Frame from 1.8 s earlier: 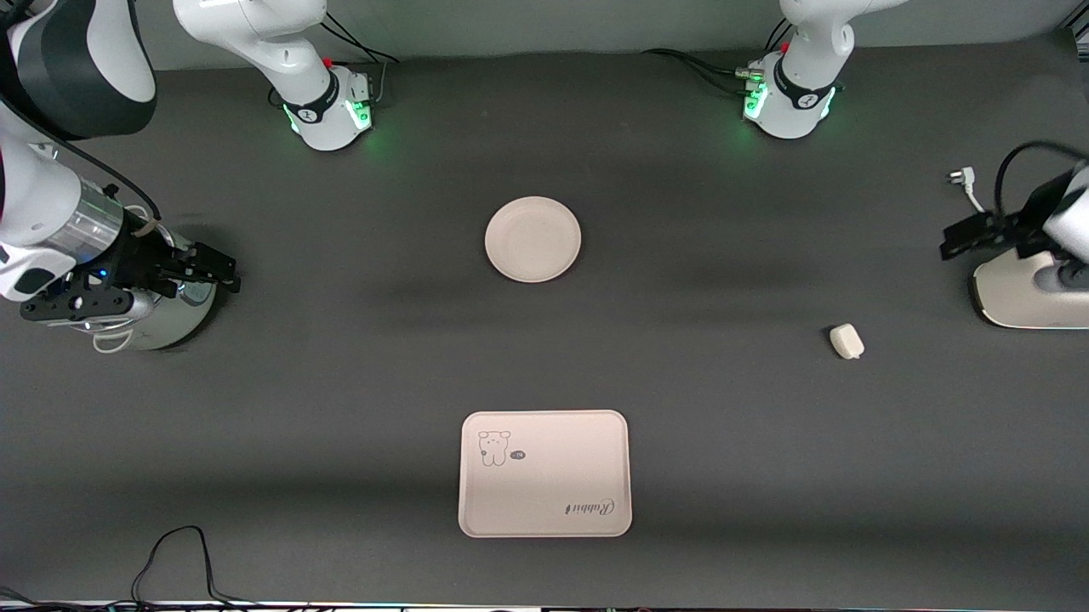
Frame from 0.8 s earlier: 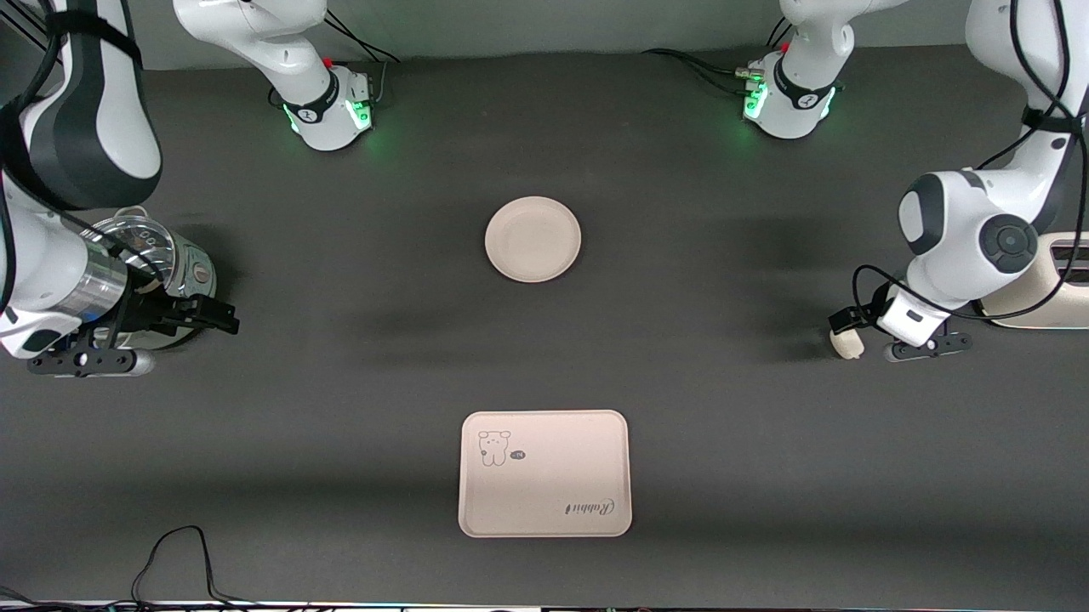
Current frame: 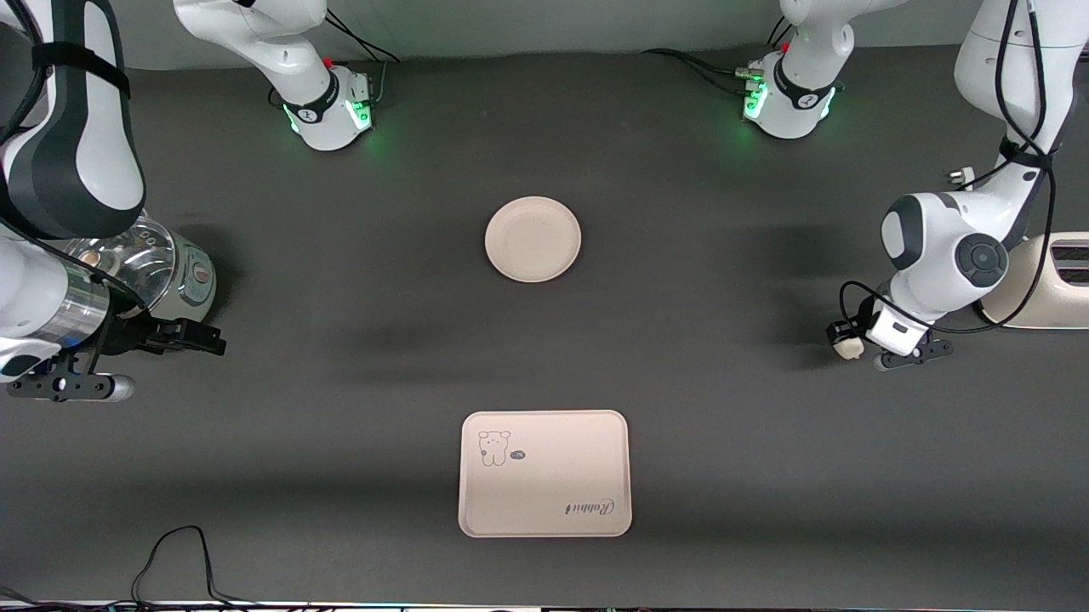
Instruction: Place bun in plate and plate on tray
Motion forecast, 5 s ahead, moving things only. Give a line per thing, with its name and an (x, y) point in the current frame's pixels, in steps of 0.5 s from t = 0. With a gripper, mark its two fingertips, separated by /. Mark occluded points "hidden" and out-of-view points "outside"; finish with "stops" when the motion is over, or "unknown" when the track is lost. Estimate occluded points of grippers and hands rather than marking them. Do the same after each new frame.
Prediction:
small white bun: (847, 343) (814, 321) (778, 297) (611, 213) (537, 221) (530, 234) (529, 244) stops
robot's left gripper: (832, 340)/(855, 335) (837, 336)/(844, 335) (775, 290)/(787, 289) (589, 189)/(601, 188) (525, 217)/(536, 216) (515, 244)/(539, 240) (506, 246)/(547, 239) (557, 262)/(608, 257) (704, 276)/(767, 273) (825, 271)/(893, 270) (902, 265)/(973, 270)
robot's right gripper: (166, 348)/(221, 349) (146, 372)/(203, 374) (191, 376)/(241, 379) (294, 388)/(329, 402) (377, 391)/(404, 413) (389, 390)/(419, 405) (385, 354)/(417, 360) (403, 304)/(431, 303) (464, 262)/(497, 259) (466, 256)/(498, 254) (476, 241)/(501, 239)

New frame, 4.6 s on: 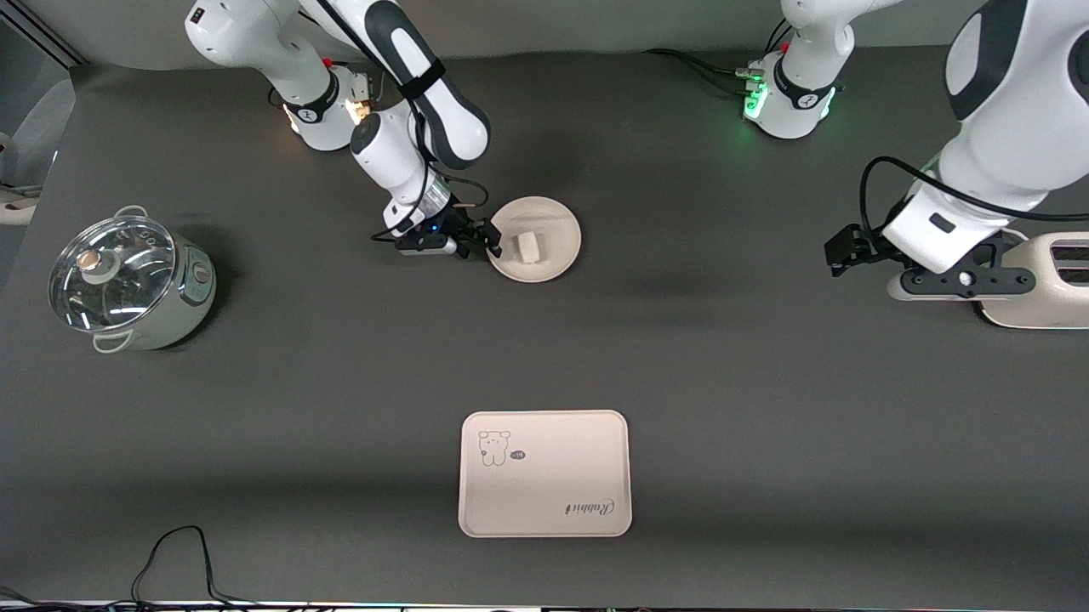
small white bun: (529, 248) (529, 248) (533, 249) (534, 269) (525, 327) (534, 346) (531, 369) (527, 392) (501, 420) (474, 463) (504, 506)
round cream plate: (533, 238) (533, 238) (538, 240) (543, 249) (536, 305) (544, 326) (542, 347) (540, 367) (513, 389) (486, 429) (518, 475)
robot's left gripper: (837, 270)/(905, 269) (922, 259)/(993, 265) (916, 250)/(990, 257) (925, 238)/(1002, 239) (945, 246)/(1024, 245) (941, 248)/(1016, 247) (952, 253)/(1025, 250) (960, 247)/(1035, 244) (956, 249)/(1029, 246) (946, 257)/(1017, 254) (944, 258)/(1015, 256)
robot's right gripper: (467, 254)/(498, 254) (477, 237)/(500, 235) (492, 238)/(497, 238) (499, 244)/(500, 244) (491, 296)/(492, 296) (498, 319)/(499, 319) (485, 344)/(487, 344) (484, 362)/(485, 362) (462, 385)/(463, 385) (420, 413)/(422, 414) (464, 467)/(466, 468)

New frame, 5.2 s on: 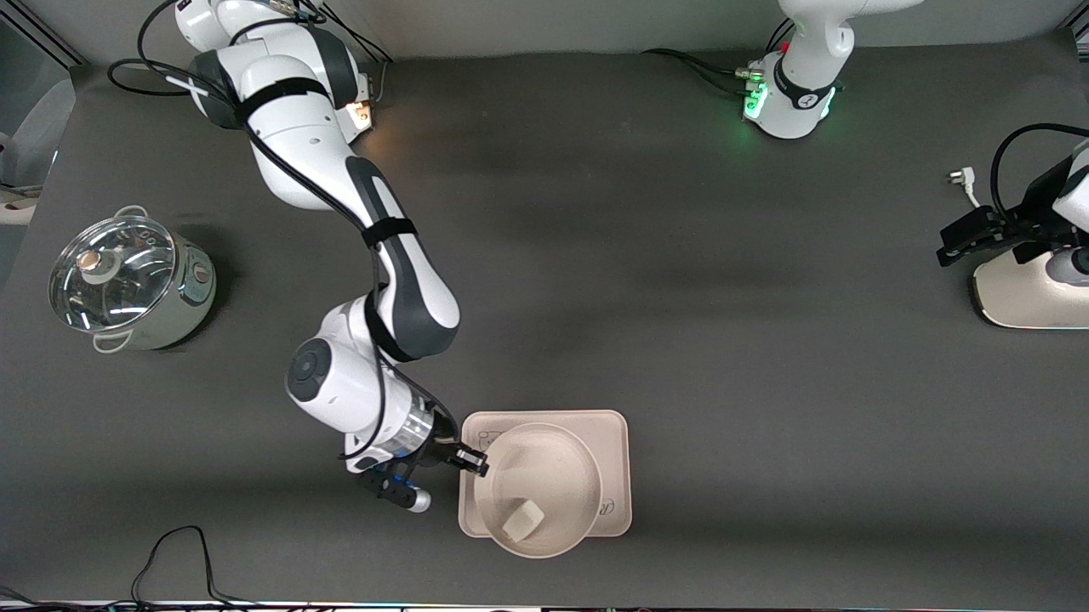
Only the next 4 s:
robot's right gripper: (482, 470)/(483, 470) (500, 465)/(501, 465) (478, 468)/(485, 470) (450, 453)/(486, 466) (350, 394)/(407, 400) (230, 356)/(291, 360) (201, 337)/(260, 343) (171, 280)/(228, 280) (183, 273)/(240, 270)

